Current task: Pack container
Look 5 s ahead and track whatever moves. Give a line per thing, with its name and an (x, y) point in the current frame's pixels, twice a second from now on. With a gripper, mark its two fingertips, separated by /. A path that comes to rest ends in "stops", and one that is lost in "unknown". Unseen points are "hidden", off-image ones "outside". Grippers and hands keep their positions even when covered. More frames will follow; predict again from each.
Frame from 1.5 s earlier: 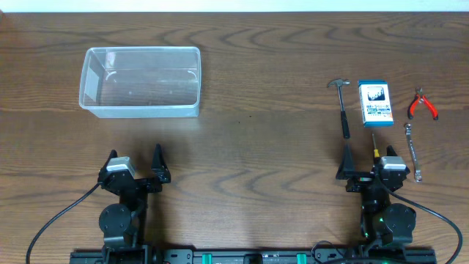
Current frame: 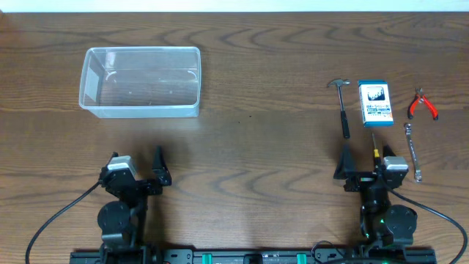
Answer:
robot's left gripper: (123, 155)/(159, 149) (76, 129)/(125, 123) (62, 96)/(112, 93) (51, 96)/(101, 87) (32, 95)/(79, 80) (34, 82)/(81, 69) (28, 81)/(76, 69) (42, 87)/(85, 78) (43, 79)/(85, 73) (50, 83)/(90, 77) (50, 83)/(90, 77)
robot's right gripper: (343, 144)/(382, 144) (329, 145)/(367, 131) (312, 96)/(341, 88) (285, 69)/(312, 62) (243, 21)/(278, 13) (203, 46)/(237, 35) (197, 72)/(230, 61) (192, 74)/(224, 61) (183, 78)/(213, 64) (187, 86)/(217, 74) (189, 87)/(220, 78)

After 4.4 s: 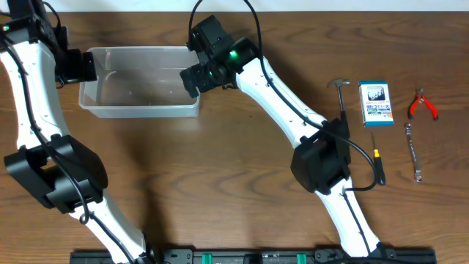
clear plastic container: (141, 82) (141, 82) (141, 82) (142, 82) (145, 83) (148, 87) (149, 97) (156, 87) (174, 85) (193, 83) (210, 84)
robot's left gripper: (50, 83)/(90, 78) (50, 83)/(90, 77) (49, 82)/(89, 77) (49, 82)/(89, 76) (49, 82)/(89, 76) (49, 82)/(89, 76) (49, 81)/(89, 76) (49, 81)/(89, 76) (50, 82)/(90, 76) (72, 81)/(108, 73) (80, 80)/(115, 72)
robot's right gripper: (187, 86)/(216, 74) (188, 86)/(219, 76) (192, 89)/(221, 81) (195, 91)/(219, 84) (199, 89)/(214, 85) (206, 85)/(206, 85) (205, 84)/(206, 84) (219, 65)/(219, 65) (245, 57)/(245, 57) (252, 70)/(252, 70) (266, 80)/(266, 80)

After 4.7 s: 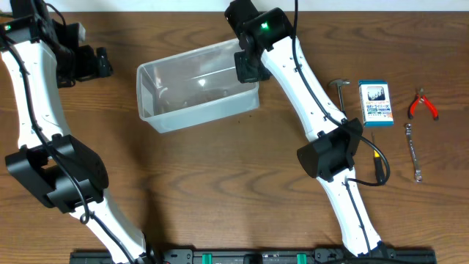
clear plastic container: (198, 86) (218, 83) (223, 82) (233, 78) (241, 78) (236, 90) (235, 98) (234, 92) (234, 88) (236, 91) (237, 94)
robot's left gripper: (77, 80)/(112, 72) (81, 81)/(116, 73) (81, 82)/(116, 73) (81, 84)/(116, 75) (88, 85)/(122, 75) (88, 85)/(122, 75) (88, 85)/(122, 75) (90, 88)/(123, 78) (100, 86)/(133, 79) (100, 87)/(134, 79) (104, 86)/(138, 79)
robot's right gripper: (256, 77)/(256, 77) (278, 77)/(279, 77) (286, 75)/(287, 75) (291, 69)/(292, 69) (296, 65)/(296, 65) (295, 80)/(295, 80) (293, 90)/(294, 90) (293, 78)/(293, 78) (292, 87)/(292, 87) (295, 92)/(295, 92) (296, 96)/(297, 96)

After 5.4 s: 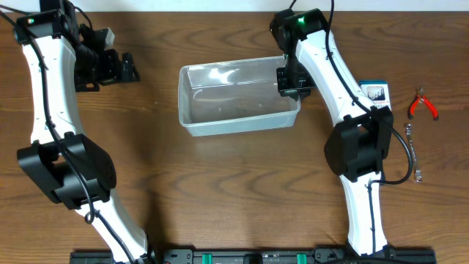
robot's left gripper: (104, 86)/(138, 79) (105, 87)/(138, 80) (105, 90)/(138, 83) (105, 90)/(138, 83) (105, 90)/(138, 83) (105, 90)/(138, 83) (105, 90)/(138, 83) (105, 90)/(138, 83) (105, 90)/(138, 83) (105, 89)/(138, 82) (120, 86)/(151, 79)
robot's right gripper: (299, 99)/(299, 99) (300, 101)/(300, 101) (301, 103)/(301, 103) (301, 107)/(301, 107) (303, 107)/(303, 107) (303, 110)/(304, 110) (305, 108)/(306, 108) (304, 104)/(312, 104) (299, 100)/(315, 100) (298, 75)/(330, 77) (307, 70)/(348, 69)

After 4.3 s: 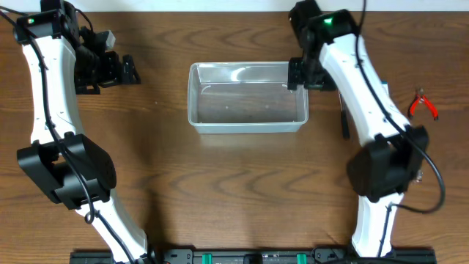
robot's left gripper: (105, 89)/(138, 82) (111, 88)/(143, 79) (143, 78)/(175, 77) (157, 80)/(158, 80) (162, 87)/(162, 87) (162, 90)/(163, 90) (162, 95)/(163, 95) (170, 101)/(171, 101) stops
robot's right gripper: (296, 84)/(321, 85) (307, 72)/(345, 73) (307, 70)/(341, 67) (316, 65)/(328, 64) (310, 77)/(310, 77) (310, 78)/(310, 78) (322, 79)/(322, 79) (320, 92)/(320, 92) (318, 89)/(318, 89) (314, 94)/(314, 94) (310, 98)/(310, 98)

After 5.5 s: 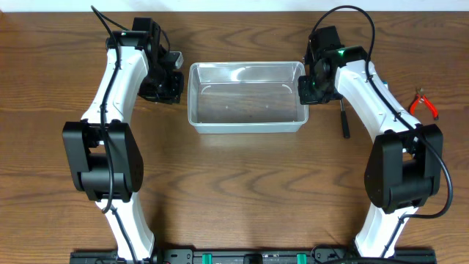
clear plastic container: (248, 98) (248, 98) (248, 98) (250, 98) (252, 98) (254, 98) (255, 98) (255, 99) (257, 99) (259, 100) (265, 100)
robot's left gripper: (177, 100)/(177, 100) (181, 99)/(181, 99) (187, 99)/(188, 99) (187, 99)/(188, 99) (188, 101)/(189, 101) (193, 102)/(193, 102) (192, 103)/(193, 103) (193, 104)/(194, 104) (196, 104)/(196, 104) (197, 105)/(198, 105) (205, 104)/(205, 104)
robot's right gripper: (310, 98)/(310, 98) (309, 98)/(309, 98) (311, 98)/(311, 98) (311, 100)/(311, 100) (311, 100)/(311, 100) (315, 99)/(315, 99) (315, 101)/(315, 101) (315, 103)/(315, 103) (317, 105)/(317, 105) (320, 102)/(320, 102) (308, 94)/(308, 94)

